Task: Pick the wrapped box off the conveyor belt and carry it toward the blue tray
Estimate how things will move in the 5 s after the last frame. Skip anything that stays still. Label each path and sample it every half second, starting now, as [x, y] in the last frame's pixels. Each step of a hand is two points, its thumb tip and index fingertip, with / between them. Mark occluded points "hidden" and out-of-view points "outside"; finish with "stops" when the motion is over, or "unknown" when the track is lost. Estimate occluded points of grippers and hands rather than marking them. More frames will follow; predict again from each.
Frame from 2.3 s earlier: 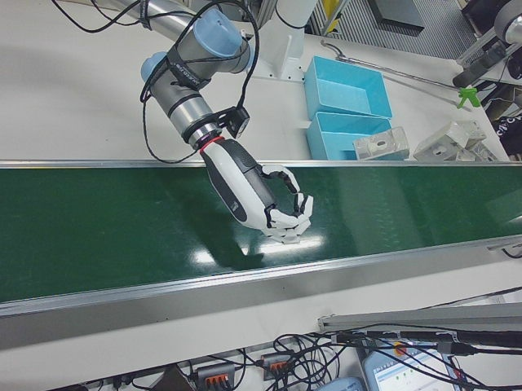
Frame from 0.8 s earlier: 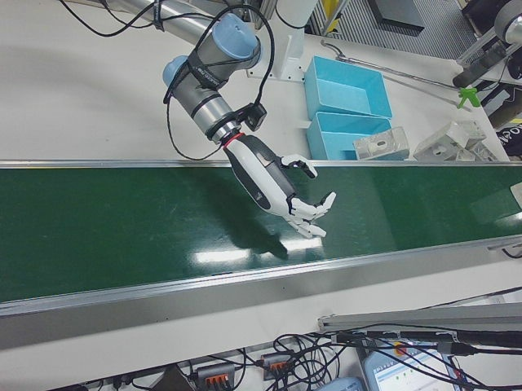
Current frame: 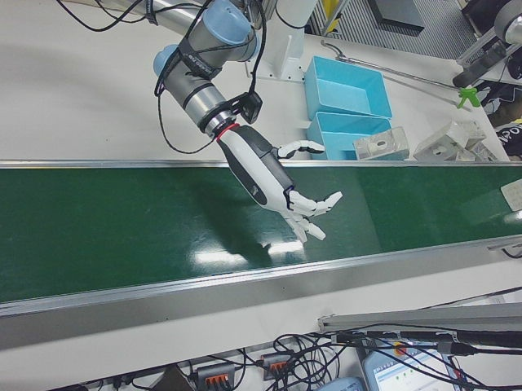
wrapped white box: [520, 193] [519, 192] [517, 191] [514, 190] [510, 190] [506, 190] [501, 190] [495, 190] [489, 190] [482, 190] [475, 190]
white five-fingered robot hand: [324, 149]/[341, 193] [312, 151]/[327, 200] [300, 154]/[314, 206] [294, 156]/[307, 210] [298, 159]/[310, 211] [304, 164]/[317, 212] [334, 176]/[360, 209] [350, 164]/[377, 210] [359, 146]/[382, 212] stops

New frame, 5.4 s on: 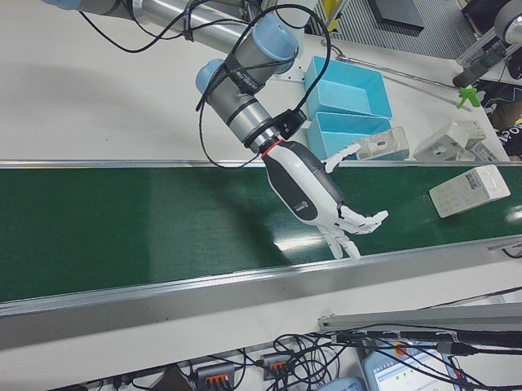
wrapped white box: [470, 191] [462, 191] [454, 191] [446, 191] [438, 192] [429, 192] [420, 192] [411, 193] [402, 193] [392, 193] [383, 194]
white five-fingered robot hand: [360, 145]/[387, 213] [359, 146]/[385, 214] [357, 147]/[383, 215] [354, 149]/[381, 216] [347, 153]/[373, 216] [340, 158]/[366, 215] [335, 162]/[360, 216] [334, 166]/[358, 219] [333, 168]/[356, 215] [332, 166]/[356, 215] [333, 159]/[356, 219]

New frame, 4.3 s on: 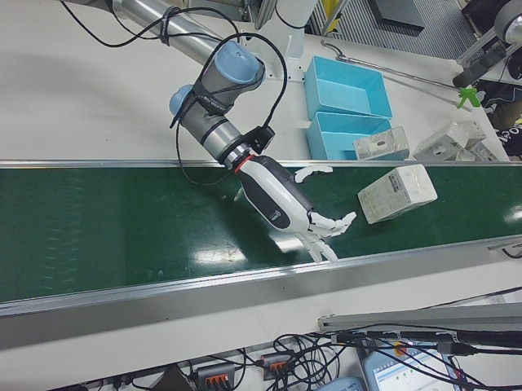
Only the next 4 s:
wrapped white box: [397, 193] [388, 194] [378, 194] [370, 194] [373, 192] [377, 190] [384, 166] [392, 134] [397, 112]
white five-fingered robot hand: [332, 169]/[356, 213] [332, 162]/[356, 217] [334, 159]/[357, 220] [338, 161]/[360, 218] [352, 162]/[377, 214] [367, 164]/[394, 210] [378, 141]/[402, 182] [388, 109]/[407, 144] [395, 86]/[410, 118]

